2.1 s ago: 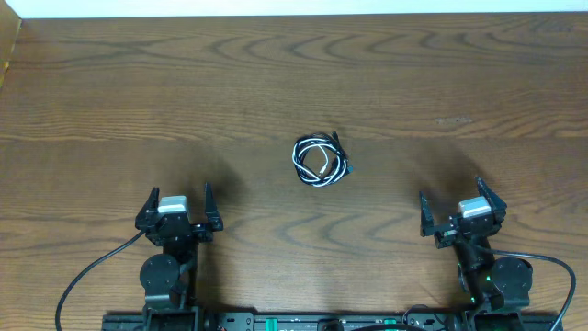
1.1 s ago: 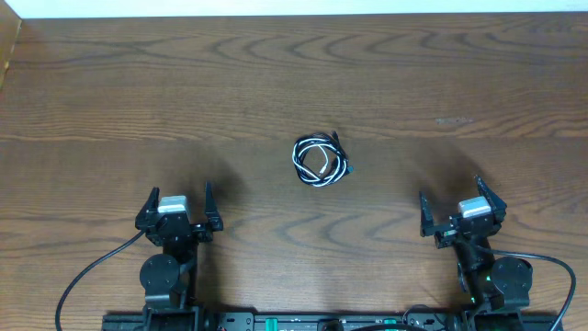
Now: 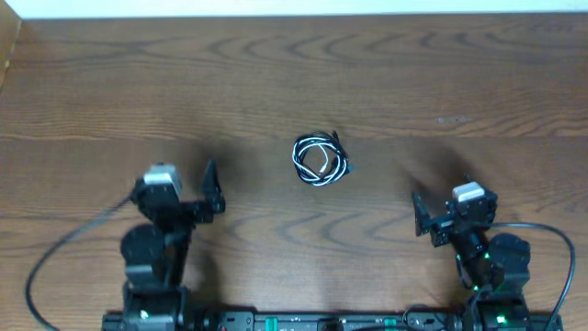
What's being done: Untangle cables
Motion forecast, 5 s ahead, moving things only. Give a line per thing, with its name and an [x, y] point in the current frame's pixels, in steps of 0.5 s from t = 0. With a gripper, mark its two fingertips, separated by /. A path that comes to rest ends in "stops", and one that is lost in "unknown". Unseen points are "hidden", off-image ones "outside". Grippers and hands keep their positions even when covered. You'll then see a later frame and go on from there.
black cable: [322, 158] [322, 158] [322, 158] [322, 158] [323, 156] [328, 151] [346, 131] [352, 122] [352, 127] [368, 142] [367, 142]
white cable: [320, 161] [320, 161] [320, 161] [320, 161] [322, 159] [327, 154] [345, 134] [350, 122] [349, 125] [367, 142] [365, 142]
robot's left gripper: [165, 163]/[213, 161] [234, 108]/[278, 113] [272, 127]/[311, 124] [280, 156]/[301, 149] [296, 168]/[306, 161] [305, 159]/[307, 158] [320, 130]/[322, 130] [327, 116]/[329, 117] [323, 115]/[325, 115] [303, 108]/[305, 108] [314, 117]/[319, 117]
robot's right gripper: [414, 192]/[462, 177] [407, 146]/[452, 130] [391, 103]/[431, 88] [400, 103]/[431, 104] [404, 109]/[435, 112] [391, 117]/[420, 122] [376, 101]/[396, 101] [351, 129]/[367, 129] [365, 143]/[384, 149] [374, 159]/[385, 159] [373, 136]/[387, 136]

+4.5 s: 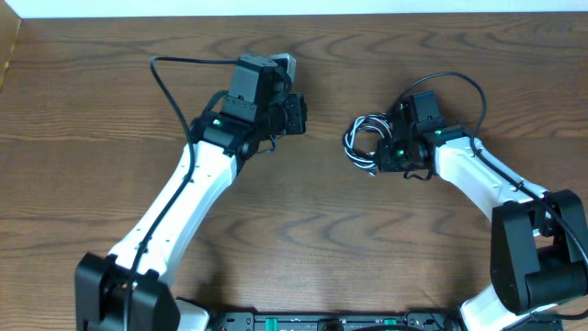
black cable: [368, 142] [367, 142] [367, 142] [367, 142] [363, 143] [355, 143] [346, 117] [333, 113] [332, 115] [337, 120] [369, 140]
white cable: [367, 142] [365, 142] [366, 142] [367, 142] [362, 143] [354, 143] [345, 120] [332, 115] [330, 116] [334, 120] [335, 115]
robot's left gripper: [303, 108]/[305, 108] [314, 117]/[319, 117] [371, 143]/[378, 144] [380, 154]/[392, 156] [372, 153]/[382, 155] [366, 153]/[368, 154] [344, 113]/[346, 113] [330, 104]/[331, 104] [332, 106]/[334, 105] [331, 99]/[332, 98] [277, 94]/[278, 93]
robot's right gripper: [374, 159]/[385, 159] [373, 136]/[387, 136] [395, 111]/[412, 113] [395, 115]/[411, 117] [395, 116]/[413, 118] [393, 116]/[413, 119] [368, 116]/[383, 118] [362, 103]/[374, 108] [336, 106]/[345, 110] [355, 128]/[355, 128] [387, 145]/[387, 145]

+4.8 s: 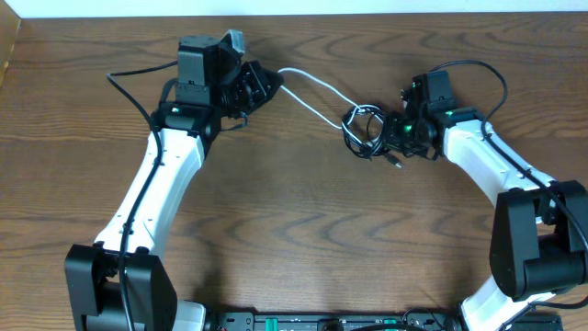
black cable: [367, 133] [371, 150] [393, 155] [381, 157] [377, 158] [377, 158] [376, 157] [371, 150] [367, 143] [363, 138] [363, 138]
white cable: [332, 108] [340, 127] [364, 164] [353, 171] hidden hidden hidden hidden hidden [334, 152] [334, 152]
robot's left gripper: [282, 76]/[283, 76] [295, 102]/[296, 102] [218, 54]/[220, 53] [259, 89]/[260, 88] [336, 123]/[337, 123] [389, 163]/[390, 164] [402, 188]/[403, 190] [395, 186]/[396, 187] [384, 173]/[388, 178] [380, 168]/[382, 169] [375, 129]/[379, 132]
robot's right gripper: [381, 138]/[381, 138] [390, 148]/[391, 148] [413, 150]/[414, 150] [385, 138]/[412, 144] [430, 121]/[464, 135] [437, 120]/[471, 136] stops

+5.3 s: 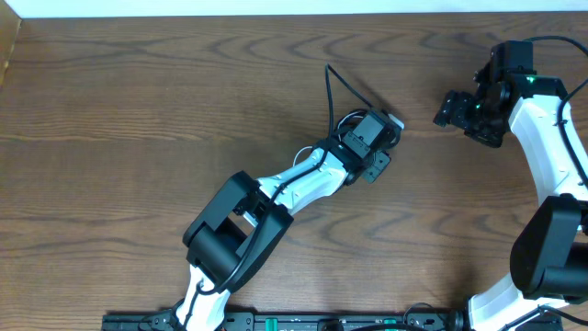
black cable: [363, 138] [363, 138] [368, 134] [365, 125] [351, 116] [356, 107] [366, 89] [361, 86] [356, 81] [346, 71] [339, 69]
white cable: [334, 152] [334, 152] [341, 154] [347, 157] [346, 159] [349, 152] [357, 136] [356, 133] [355, 127] [349, 119] [344, 116]
robot's left gripper: [369, 148]/[379, 157] [374, 153]/[383, 161] [371, 162]/[372, 163] [362, 115]/[363, 115] [351, 109]/[351, 108] [360, 95]/[361, 95] [371, 91]/[371, 91] [371, 90]/[371, 90] [362, 67]/[363, 67] [354, 61]/[355, 60] [348, 56]/[348, 55]
robot's right gripper: [437, 119]/[472, 134] [437, 119]/[472, 134] [437, 119]/[472, 134] [401, 109]/[430, 119] [376, 98]/[397, 106] [386, 118]/[389, 120] [368, 59]/[373, 61] [373, 80]/[391, 89] [388, 74]/[410, 80] [356, 73]/[365, 73] [342, 75]/[350, 77]

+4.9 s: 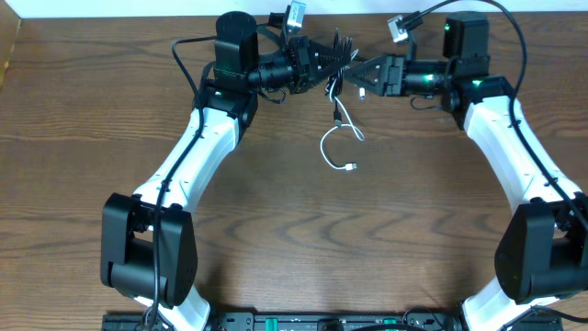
black cable: [339, 70] [336, 66] [347, 66] [362, 72] [368, 83] [374, 94] [369, 104] [331, 121] [322, 125] [318, 127] [316, 123]
white cable: [345, 118] [339, 107] [348, 111] [367, 121] [372, 122] [377, 123] [371, 127] [340, 144] [339, 146] [336, 148] [333, 127]
robot's left gripper: [348, 57]/[348, 56] [351, 39]/[351, 38] [353, 40]/[353, 39] [357, 72]/[357, 72] [357, 77]/[357, 77] [340, 59]/[341, 59] [318, 81]/[319, 81] [291, 113]/[292, 113] [275, 124]/[276, 123] stops
robot's right gripper: [346, 74]/[353, 76] [327, 76]/[337, 80] [349, 79]/[361, 85] [382, 78]/[398, 86] [398, 102]/[411, 107] [423, 122]/[436, 126] [431, 121]/[445, 126] [407, 116]/[420, 119] [349, 123]/[368, 121] [321, 151]/[333, 148] [318, 93]/[318, 93]

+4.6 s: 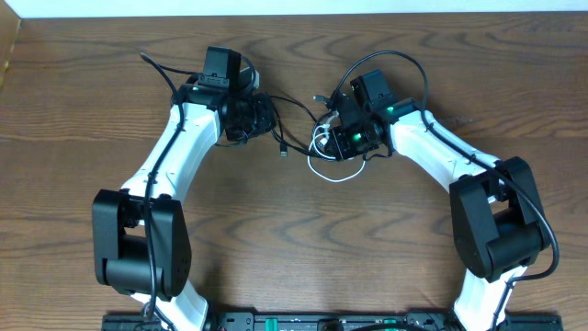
black cable: [317, 127] [316, 122] [314, 121] [310, 126] [294, 131] [295, 126] [288, 104] [278, 80] [270, 60] stops
white cable: [335, 149] [332, 122] [333, 109] [339, 118] [315, 170] [309, 181] [294, 160] [276, 134] [262, 115] [269, 117] [276, 115]
robot's left gripper: [272, 124]/[273, 123] [272, 124]/[273, 124] [272, 124]/[273, 124] [271, 124]/[273, 124] [252, 135]/[254, 135] [257, 122]/[259, 122] [264, 67]/[266, 67] [268, 49]/[270, 48] [265, 27]/[266, 26] [260, 22]/[260, 21] [260, 23]/[260, 21]
robot's right gripper: [327, 150]/[327, 149] [324, 73]/[324, 73] [358, 13]/[358, 13] [356, 54]/[356, 54] outside outside/[481, 2] [381, 65]/[405, 61] [326, 100]/[348, 91] [299, 115]/[316, 105] [295, 113]/[310, 108] [296, 100]/[309, 97]

